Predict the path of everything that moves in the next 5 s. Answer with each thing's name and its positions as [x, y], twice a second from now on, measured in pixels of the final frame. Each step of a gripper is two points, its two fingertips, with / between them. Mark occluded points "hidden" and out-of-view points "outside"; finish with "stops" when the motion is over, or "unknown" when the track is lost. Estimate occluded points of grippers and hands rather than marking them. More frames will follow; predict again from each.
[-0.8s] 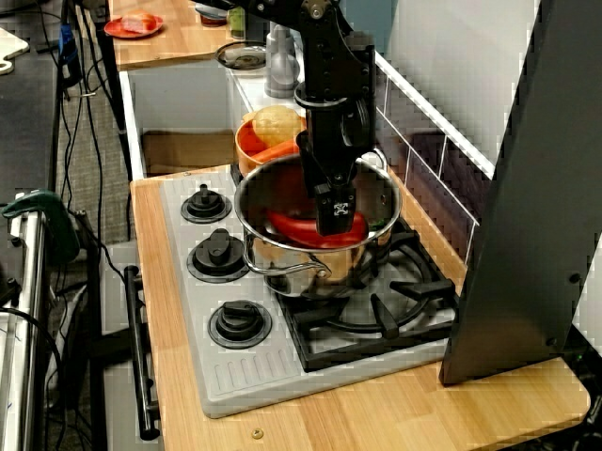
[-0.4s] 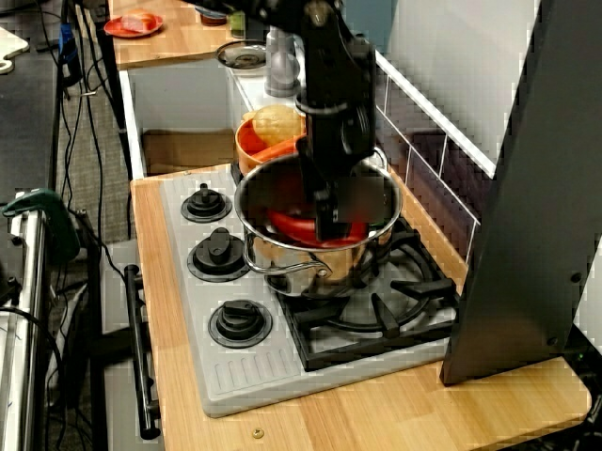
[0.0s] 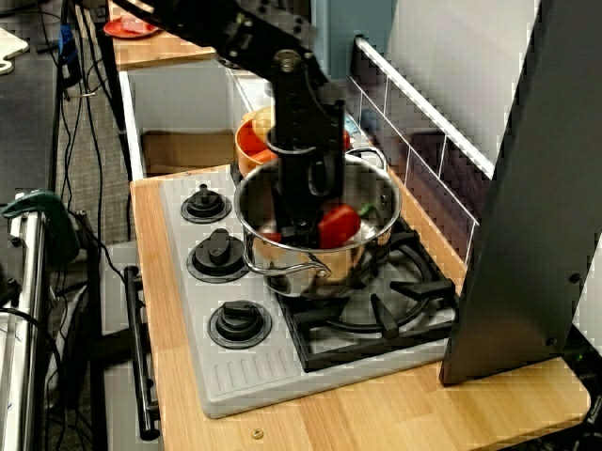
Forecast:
red chili pepper: [321, 229] [322, 219] [323, 208] [324, 181] [324, 144] [324, 106] [319, 89] [312, 77] [306, 65] [270, 52] [250, 52]
stainless steel pot: [318, 224] [322, 217] [327, 211] stops
black robot gripper: [304, 252]/[292, 230] [307, 243]/[296, 221] [311, 234]/[301, 212] [312, 206]/[302, 186] [310, 167]/[301, 147] [309, 127]/[300, 109] [306, 109]/[297, 92] [304, 97]/[294, 81] [301, 85]/[291, 70] [270, 69]/[256, 55] [251, 68]/[236, 54]

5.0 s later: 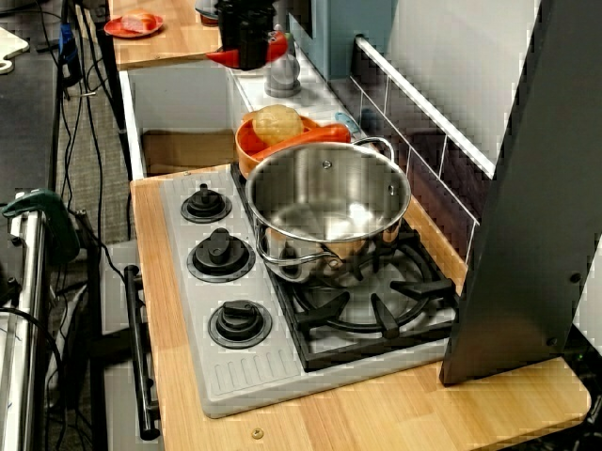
red chili pepper: [250, 52] [241, 82] [233, 113] [226, 137] hidden hidden hidden hidden hidden hidden hidden
black robot gripper: [251, 68]/[236, 54] [250, 72]/[231, 58] [249, 76]/[226, 62] [250, 79]/[223, 65] [259, 88]/[232, 71] [267, 95]/[241, 78] [273, 87]/[246, 71] [280, 93]/[254, 78] [283, 107]/[263, 90] [281, 116]/[269, 96] [278, 119]/[269, 98]

